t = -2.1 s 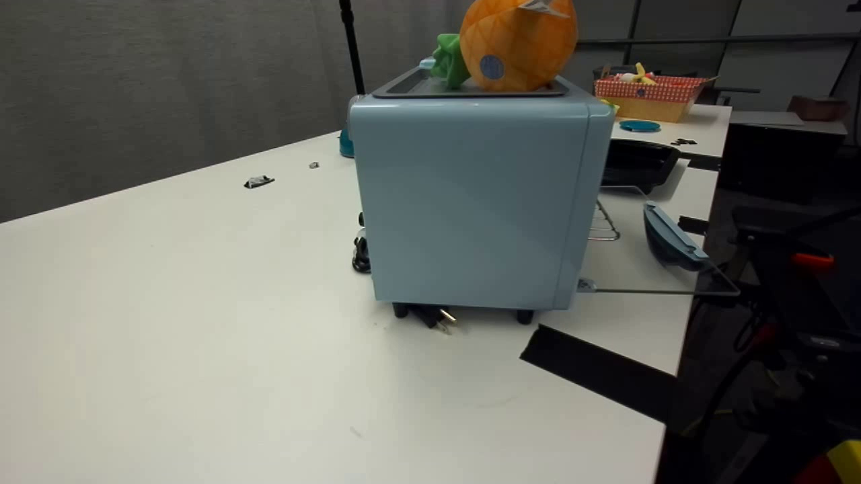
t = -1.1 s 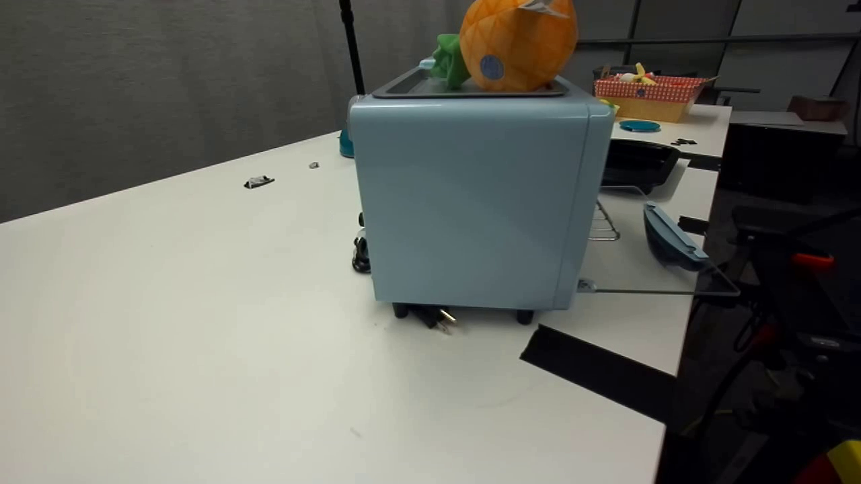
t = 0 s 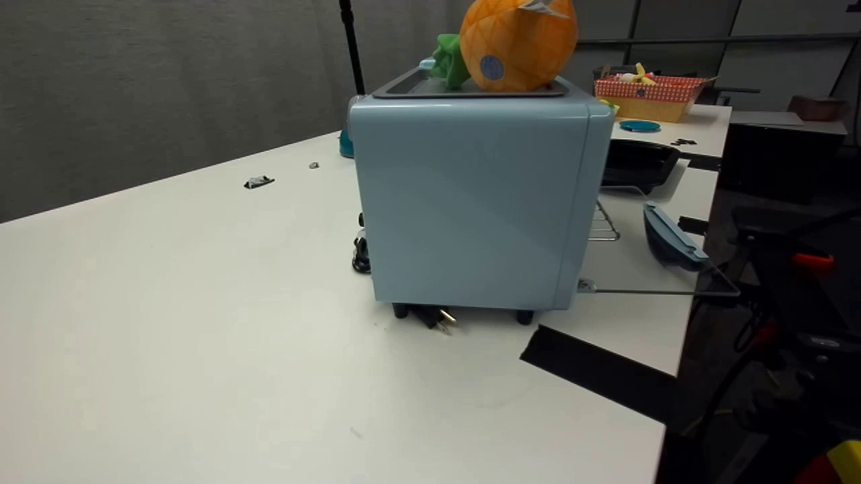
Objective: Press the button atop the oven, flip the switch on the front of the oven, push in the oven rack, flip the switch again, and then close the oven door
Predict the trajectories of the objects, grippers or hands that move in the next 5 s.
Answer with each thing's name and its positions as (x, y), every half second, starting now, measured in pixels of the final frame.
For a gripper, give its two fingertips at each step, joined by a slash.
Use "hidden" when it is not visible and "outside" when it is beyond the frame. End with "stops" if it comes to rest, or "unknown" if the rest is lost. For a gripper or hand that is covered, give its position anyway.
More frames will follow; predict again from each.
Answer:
black robot gripper: outside (472, 39)/(478, 39) (474, 48)/(479, 48) (474, 54)/(480, 54) (472, 50)/(477, 50) (471, 52)/(476, 52) (469, 57)/(474, 57) (467, 62)/(472, 62) (468, 59)/(473, 59) (472, 47)/(478, 47) (485, 29)/(490, 29)

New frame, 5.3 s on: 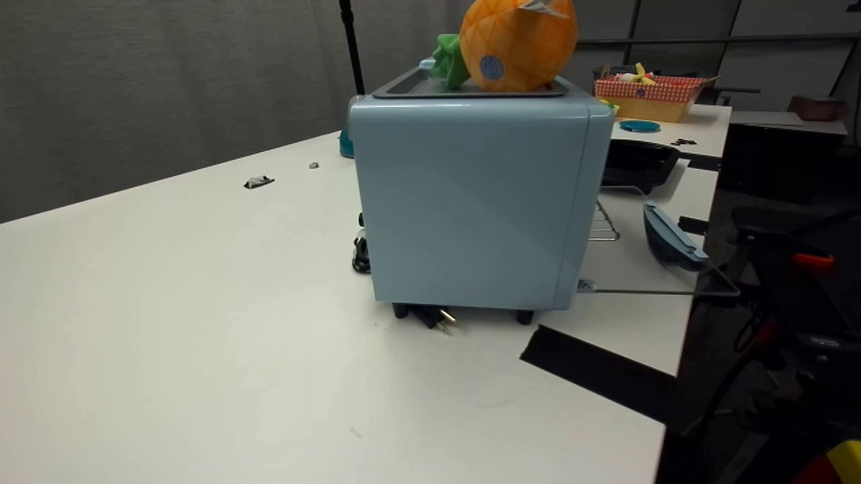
black robot gripper: (494, 16)/(499, 16) outside outside outside (600, 21)/(605, 20) (603, 46)/(608, 45) (587, 65)/(592, 64) (568, 76)/(573, 75) (556, 80)/(560, 78) (557, 87)/(561, 85) (564, 95)/(568, 94)

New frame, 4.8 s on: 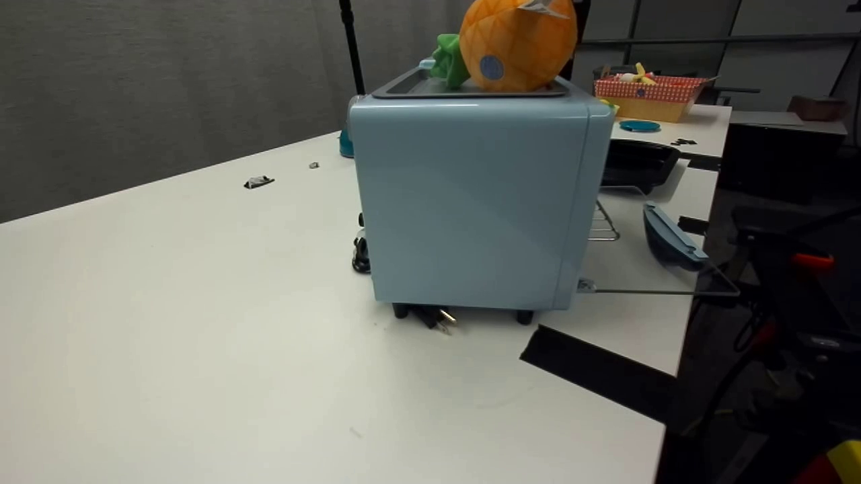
black robot gripper: (558, 93)/(562, 91) (568, 98)/(572, 96) (562, 95)/(566, 93) (555, 93)/(559, 91) (550, 92)/(554, 91) (542, 88)/(546, 87) (544, 83)/(549, 81) (560, 70)/(564, 68) (576, 77)/(580, 75) (595, 105)/(599, 104) (598, 142)/(602, 140)

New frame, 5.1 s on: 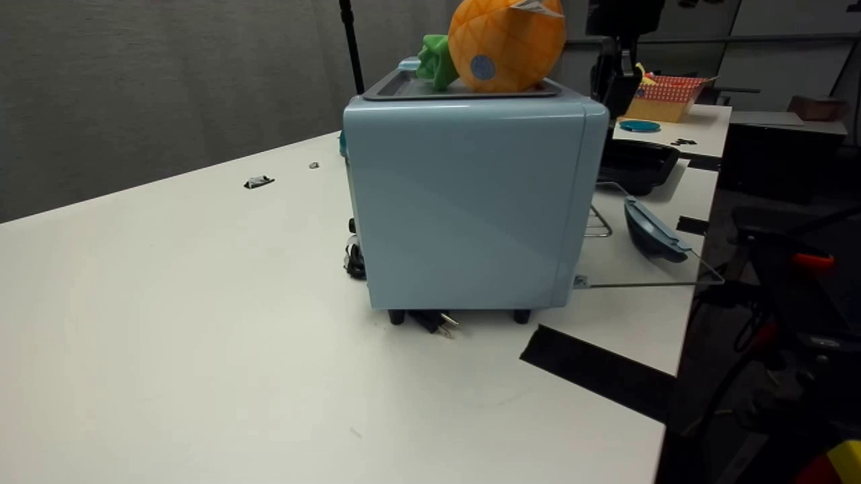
wire oven rack: (519, 210) (518, 210) (496, 208) hidden hidden hidden hidden hidden hidden hidden hidden
black robot gripper: (597, 152)/(601, 151) (573, 190)/(577, 187) (534, 201)/(538, 198) (515, 200)/(519, 197) (531, 188)/(535, 186) (558, 156)/(562, 153) (555, 119)/(559, 117) (552, 99)/(556, 98) (548, 89)/(552, 88) (543, 90)/(547, 88) (538, 90)/(542, 89)

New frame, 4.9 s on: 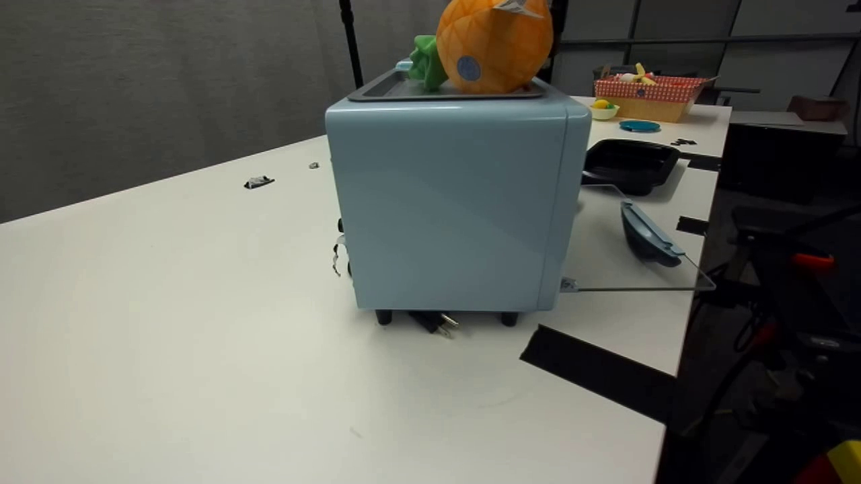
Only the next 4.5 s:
light blue toaster oven: (465, 194) (465, 194) (464, 194) (460, 192) (457, 191) (457, 191) (455, 190) (451, 187) (445, 184) (436, 180)
plush pineapple: (486, 44) (486, 44) (484, 44) (479, 44) (475, 44) (474, 44) (470, 43) (463, 43) (452, 43) (436, 43)
black robot gripper: (540, 90)/(543, 89) (533, 90)/(537, 89) (529, 90)/(533, 89) (521, 90)/(525, 89) (515, 89)/(519, 87) (514, 89)/(518, 87) (509, 89)/(513, 87) (500, 88)/(504, 86) (491, 85)/(495, 83) outside

